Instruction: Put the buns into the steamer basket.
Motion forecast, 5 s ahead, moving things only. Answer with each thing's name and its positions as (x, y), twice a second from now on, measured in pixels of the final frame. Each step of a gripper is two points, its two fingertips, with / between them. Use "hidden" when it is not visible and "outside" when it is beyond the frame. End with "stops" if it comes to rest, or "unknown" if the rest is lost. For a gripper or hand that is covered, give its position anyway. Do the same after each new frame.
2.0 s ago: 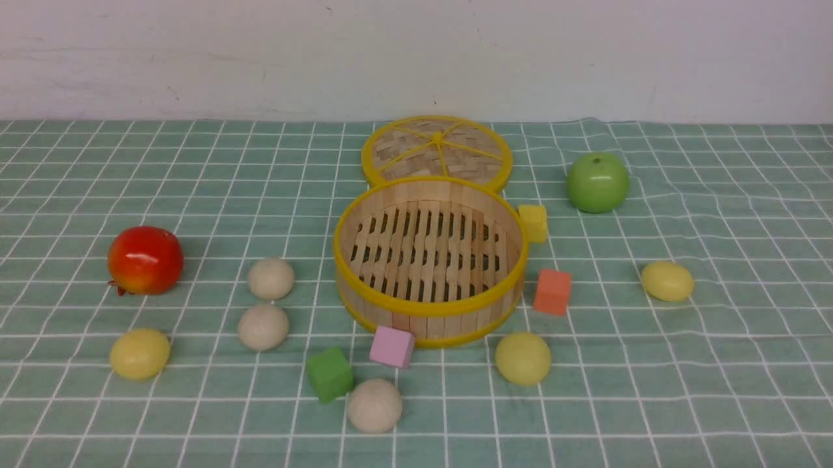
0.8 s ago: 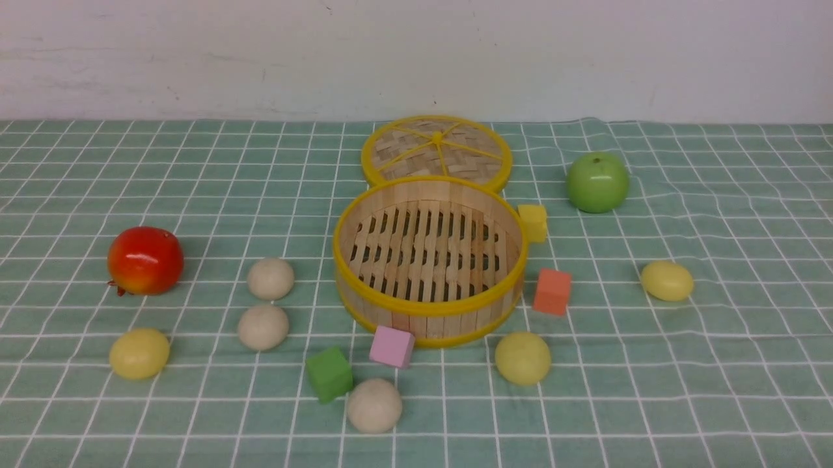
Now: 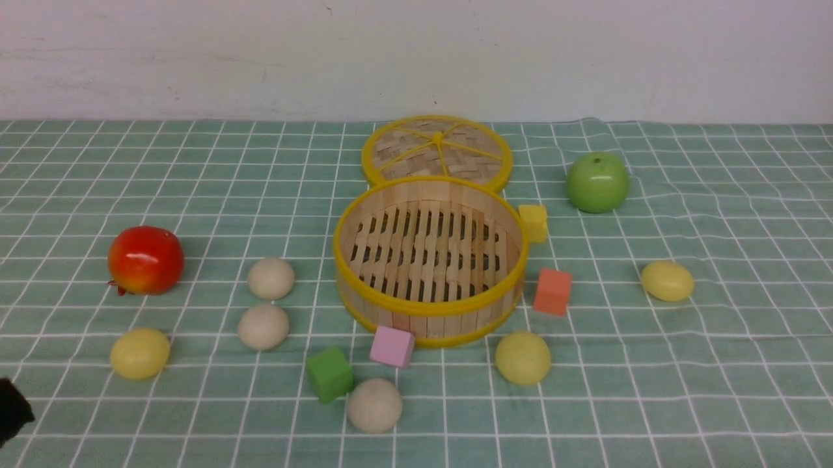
yellow bun: (139, 354) (139, 354) (139, 354) (139, 354) (139, 354) (139, 354) (140, 357) (250, 293) (387, 248) (393, 277) (397, 277)
robot's left gripper: outside (99, 382)/(99, 382) (120, 334)/(120, 334) (133, 335)/(137, 335) (121, 327)/(145, 325) (129, 332)/(154, 331) (143, 337)/(150, 336) (222, 277)/(222, 277) (394, 227)/(394, 227) (388, 259)/(404, 260) (297, 266)/(323, 270)

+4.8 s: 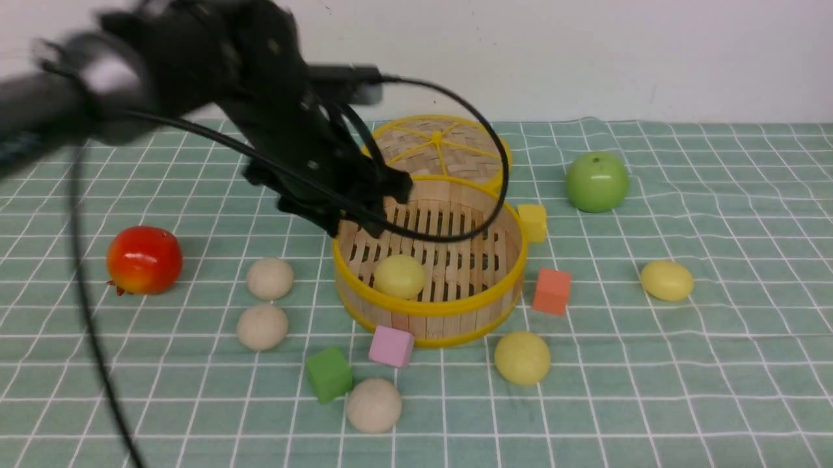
white bun: (263, 326) (263, 326) (263, 326) (263, 326) (265, 325) (294, 266) (336, 252) (369, 241) stops
robot's left gripper: (342, 220)/(383, 223) (271, 316)/(280, 316) (241, 308)/(265, 308) (245, 304)/(272, 304) (256, 309)/(273, 309) (284, 254)/(285, 254) (374, 204)/(375, 204) (365, 226)/(370, 226) (320, 162)/(362, 163) (248, 251)/(263, 251) (251, 252)/(285, 250)

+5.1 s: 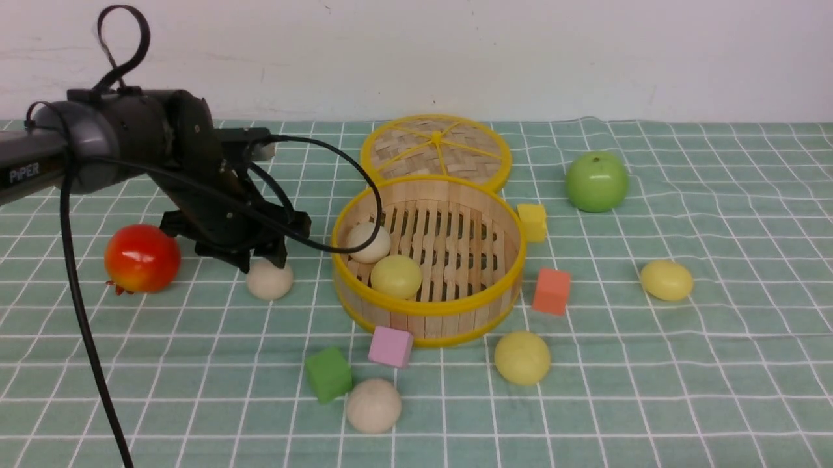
white bun: (271, 278) (271, 278) (319, 207) (390, 210) (401, 204) (405, 177) (401, 201) (398, 216) hidden hidden (398, 216)
robot's left gripper: (251, 257)/(285, 255) (268, 263)/(268, 263) (318, 188)/(318, 188) (395, 193)/(395, 193) (402, 189)/(404, 189) (404, 160)/(404, 160) (395, 201)/(402, 202) (366, 142)/(399, 144) (399, 340)/(399, 340) (384, 361)/(405, 367) (371, 382)/(404, 392)

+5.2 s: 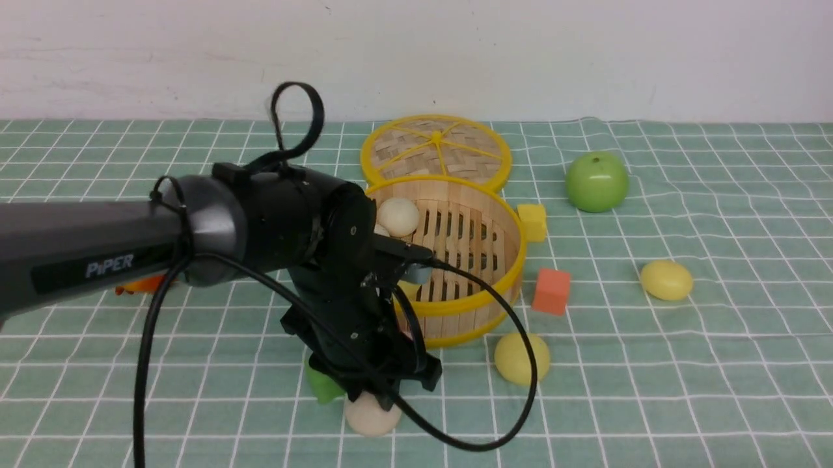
white bun: (372, 409) (403, 345) (452, 268) stops
robot's left gripper: (370, 388)/(401, 398) (383, 382)/(384, 383) (460, 254)/(461, 254) (466, 253)/(467, 254) (453, 263)/(460, 265) (451, 184)/(499, 196) (383, 233)/(383, 233) (231, 363)/(231, 363) (231, 397)/(231, 397) stops
robot's right gripper: outside outside outside outside outside outside outside outside outside outside (813, 436)/(829, 434)

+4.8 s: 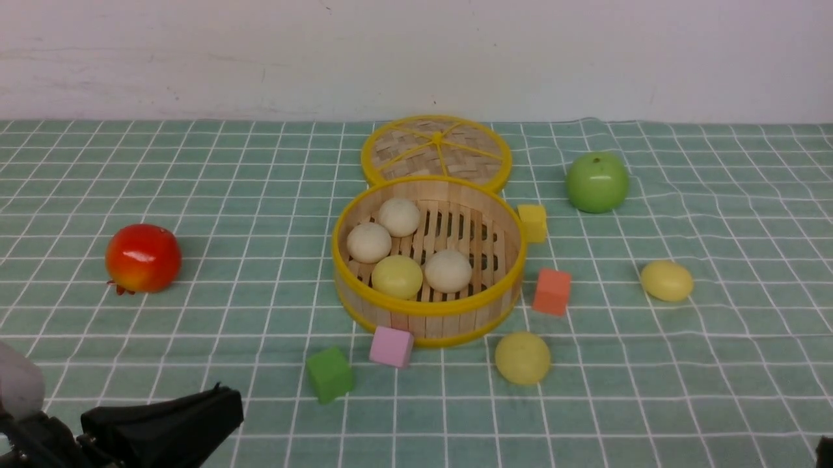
yellow bun: (522, 358) (522, 358) (522, 358) (522, 358) (521, 287) (506, 273) (492, 259) (480, 247) stops
robot's right gripper: (826, 452)/outside (651, 377)/(653, 376) (512, 350)/(537, 337) (495, 352)/(514, 342) (512, 272)/(513, 272) (472, 221)/(473, 220) (473, 234)/(476, 232) (467, 209)/(512, 189) (660, 239)/(691, 234) (652, 262)/(677, 261) (654, 268)/(670, 267)

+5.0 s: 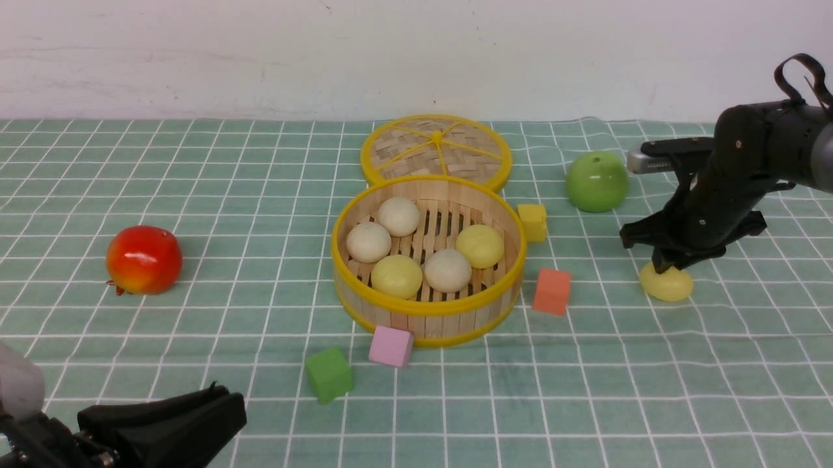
yellow bun: (666, 279) (600, 208) (435, 208) (439, 211) (442, 219) stops
robot's right gripper: (654, 268)/(670, 267) (606, 196)/(606, 196) (432, 188)/(433, 188) (438, 197)/(440, 196) (430, 207)/(450, 197) (550, 138)/(589, 121) (772, 197)/(772, 197) outside outside outside outside

